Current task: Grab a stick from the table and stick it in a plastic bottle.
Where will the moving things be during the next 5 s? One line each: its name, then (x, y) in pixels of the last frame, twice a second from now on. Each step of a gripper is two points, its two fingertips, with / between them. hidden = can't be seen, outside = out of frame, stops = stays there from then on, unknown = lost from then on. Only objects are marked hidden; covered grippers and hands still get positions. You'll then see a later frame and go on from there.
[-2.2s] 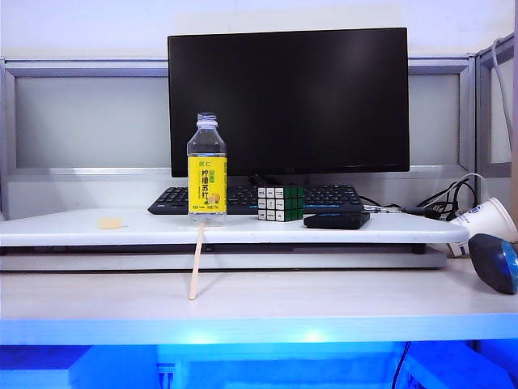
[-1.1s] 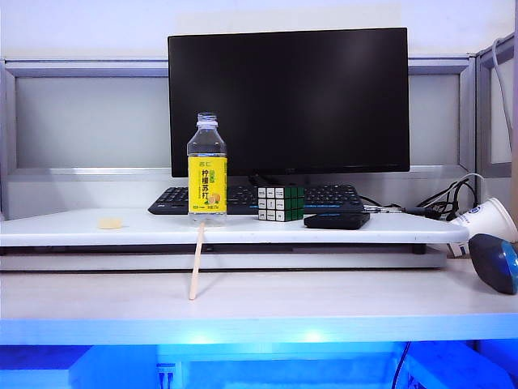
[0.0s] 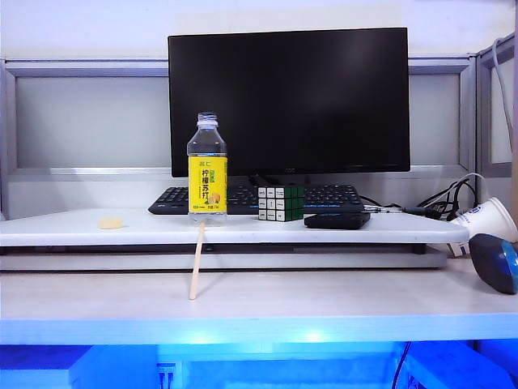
thin wooden stick: (197, 260) (197, 260) (197, 260) (197, 260) (197, 260) (197, 260) (197, 260) (193, 261) (191, 259) (194, 220) (197, 126)
robot's right gripper: outside (253, 132)/(282, 195) (210, 167)/(241, 222) (199, 199)/(233, 249) (186, 222)/(223, 272) (179, 219)/(213, 264) (177, 236)/(205, 269) (188, 255)/(200, 269) (192, 258)/(193, 258) (191, 243)/(191, 244) (194, 116)/(195, 116)

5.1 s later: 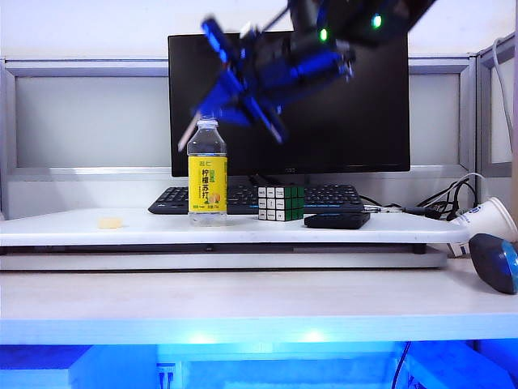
thin wooden stick: (197, 116) (204, 55) (212, 58) (213, 63) (217, 73) (218, 70) (218, 54) (212, 59) (206, 63) stops
robot's right gripper: (194, 108)/(194, 109) (204, 39)/(205, 39) (203, 42)/(204, 43) (209, 54)/(210, 54) (212, 69)/(213, 69) (213, 67)/(213, 68) (214, 45)/(215, 45) (202, 50)/(202, 50) (201, 57)/(202, 57) stops

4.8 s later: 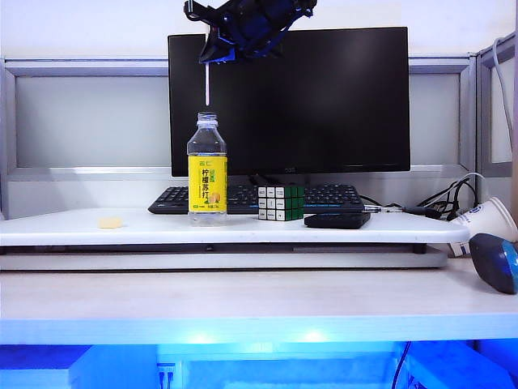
thin wooden stick: (207, 65) (207, 65) (206, 172) (211, 185) stops
robot's right gripper: (202, 57)/(202, 58) (202, 57)/(202, 58) (200, 57)/(206, 60) (208, 60)/(208, 60) (220, 33)/(221, 33) (241, 31)/(241, 31) outside outside outside outside outside

